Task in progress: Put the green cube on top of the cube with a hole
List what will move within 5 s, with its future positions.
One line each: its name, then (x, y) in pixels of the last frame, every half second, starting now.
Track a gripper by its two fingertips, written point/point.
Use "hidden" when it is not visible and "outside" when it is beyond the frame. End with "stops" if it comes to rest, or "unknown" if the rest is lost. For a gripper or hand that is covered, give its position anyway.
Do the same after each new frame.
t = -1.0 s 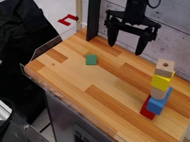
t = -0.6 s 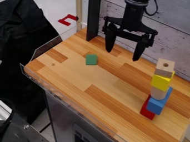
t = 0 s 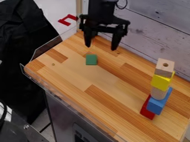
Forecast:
green cube: (91, 60) (91, 60) (91, 60) (91, 59) (91, 59) (99, 47) (123, 32) (145, 35) (156, 44) (168, 53) (169, 58)
black robot gripper: (88, 47)/(113, 50) (85, 53)/(109, 55) (82, 59)/(104, 61) (81, 62)/(101, 63) (82, 63)/(99, 64) (91, 51)/(106, 53) (114, 36)/(132, 40) (134, 38)/(154, 45) (144, 46)/(165, 55) (155, 54)/(176, 65) (155, 55)/(180, 68)

